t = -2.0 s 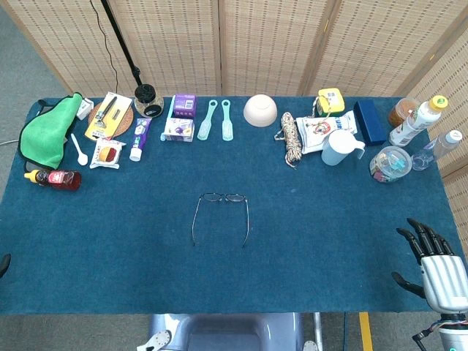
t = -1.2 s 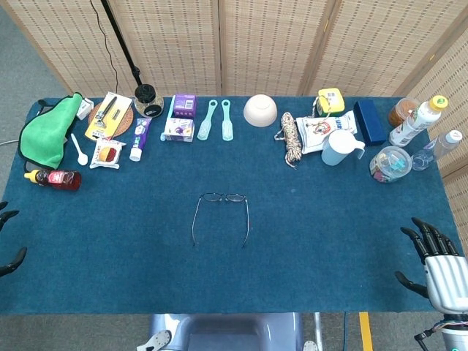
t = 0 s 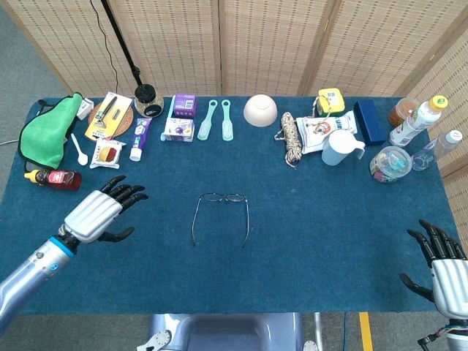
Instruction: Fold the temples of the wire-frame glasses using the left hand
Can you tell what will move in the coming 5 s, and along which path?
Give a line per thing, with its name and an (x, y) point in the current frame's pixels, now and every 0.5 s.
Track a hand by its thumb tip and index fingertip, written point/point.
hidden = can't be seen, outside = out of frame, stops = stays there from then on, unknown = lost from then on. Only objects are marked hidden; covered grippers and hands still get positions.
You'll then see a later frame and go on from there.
wire-frame glasses: (221, 212) (221, 212) (221, 212) (221, 212) (225, 209) (226, 213) (222, 219) (217, 224) stops
left robot hand: (134, 228)/(148, 197) (167, 221)/(181, 193) (187, 215)/(200, 189) (198, 216)/(209, 192) (207, 213)/(216, 189) (208, 215)/(217, 190) (201, 221)/(212, 197) (180, 234)/(193, 209) (177, 232)/(193, 197) (191, 233)/(208, 200) (198, 234)/(211, 207)
right robot hand: (401, 274)/(407, 230) (404, 275)/(411, 232) (408, 276)/(416, 233) (417, 278)/(427, 235) (425, 280)/(437, 238) (425, 280)/(437, 237) (426, 280)/(438, 237) (422, 278)/(433, 236) (420, 278)/(432, 235) (431, 282)/(446, 239) (436, 284)/(451, 242)

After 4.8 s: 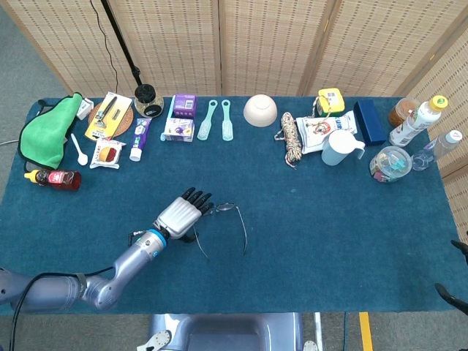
wire-frame glasses: (219, 224) (214, 230) (209, 232) (202, 229) (196, 225) stops
left robot hand: (197, 235)/(214, 205) (198, 234)/(207, 211) (195, 236)/(200, 217) (190, 233)/(196, 212) (192, 231)/(199, 211) (187, 224)/(195, 202) (181, 230)/(191, 205) (181, 243)/(192, 218) (187, 247)/(197, 225) (193, 249)/(202, 230) (195, 246)/(203, 229)
right robot hand: (436, 284)/(451, 241) (436, 284)/(451, 242) (435, 284)/(449, 243) (433, 284)/(447, 243) (435, 285)/(448, 244) (434, 285)/(447, 244) (430, 284)/(443, 243) (429, 284)/(440, 243) (429, 284)/(441, 243) (433, 285)/(445, 244) (435, 286)/(449, 245)

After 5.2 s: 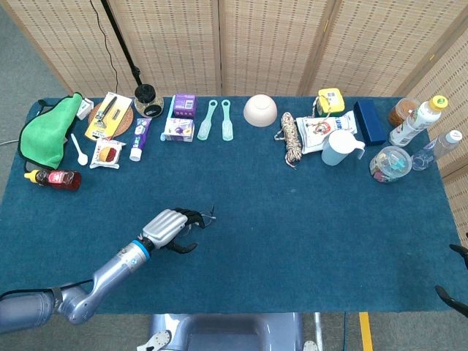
wire-frame glasses: (195, 223) (195, 223) (195, 223) (195, 223) (195, 222) (202, 222) (200, 230) (199, 233) (197, 237) stops
left robot hand: (196, 244)/(203, 227) (195, 238)/(202, 221) (187, 225)/(199, 197) (187, 217)/(206, 188) (202, 221)/(221, 196) (213, 240)/(234, 219) (212, 248)/(232, 230) (209, 252)/(229, 234) (206, 259)/(226, 244) (196, 259)/(219, 237) (177, 253)/(196, 221)
right robot hand: (436, 286)/(450, 245) (435, 286)/(449, 245) (435, 286)/(448, 245) (435, 286)/(449, 246) (440, 288)/(455, 247) (446, 290)/(462, 250) (446, 291)/(463, 251) (444, 291)/(461, 251) (445, 292)/(462, 251) (444, 292)/(462, 252) (441, 290)/(457, 250)

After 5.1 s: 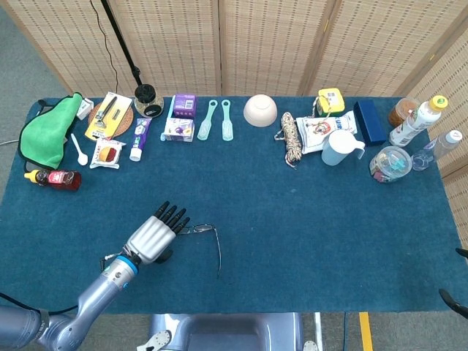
wire-frame glasses: (197, 239) (197, 239) (197, 239) (197, 239) (197, 238) (195, 238) (194, 233) (194, 227) (192, 226) (187, 225) (187, 225)
left robot hand: (172, 252)/(189, 218) (165, 242)/(179, 208) (173, 241)/(189, 209) (175, 237)/(189, 222) (178, 233)/(190, 220) (181, 230)/(192, 217) (185, 220)/(196, 206) (197, 211)/(208, 197) (196, 212)/(212, 185) (183, 219)/(201, 187) (181, 232)/(202, 197)
right robot hand: (440, 290)/(456, 249) (441, 290)/(457, 250) (445, 291)/(461, 251) (447, 293)/(465, 252) (448, 292)/(466, 252) (448, 292)/(467, 252) (451, 292)/(467, 253) (454, 294)/(467, 254) (452, 293)/(467, 253) (448, 291)/(466, 251) (447, 290)/(465, 250)

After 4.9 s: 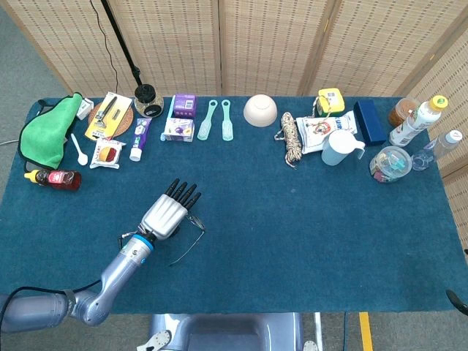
wire-frame glasses: (187, 225) (187, 225) (186, 223) (184, 217) (182, 213) (178, 215) (171, 227) (169, 232) (167, 239) (176, 234) (178, 232)
left robot hand: (178, 228)/(200, 193) (189, 249)/(211, 212) (192, 253)/(213, 216) (185, 244)/(205, 208) (179, 239)/(197, 205) (177, 237)/(190, 210) (179, 240)/(188, 218) (180, 246)/(188, 224) (182, 249)/(190, 227) (189, 237)/(200, 211) (197, 242)/(210, 205)

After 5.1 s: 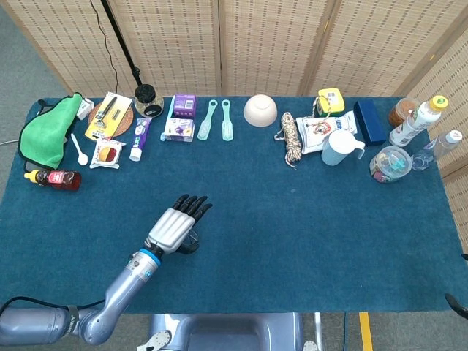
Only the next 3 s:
left robot hand: (198, 243)/(212, 205) (200, 252)/(209, 212) (190, 255)/(197, 220) (187, 255)/(193, 223) (181, 249)/(187, 215) (144, 238)/(146, 202) (87, 240)/(79, 201)
right robot hand: (445, 294)/(462, 255) (442, 293)/(457, 254) (440, 292)/(455, 253) (443, 293)/(459, 254) (444, 293)/(461, 253) (436, 288)/(450, 248) (425, 282)/(436, 243)

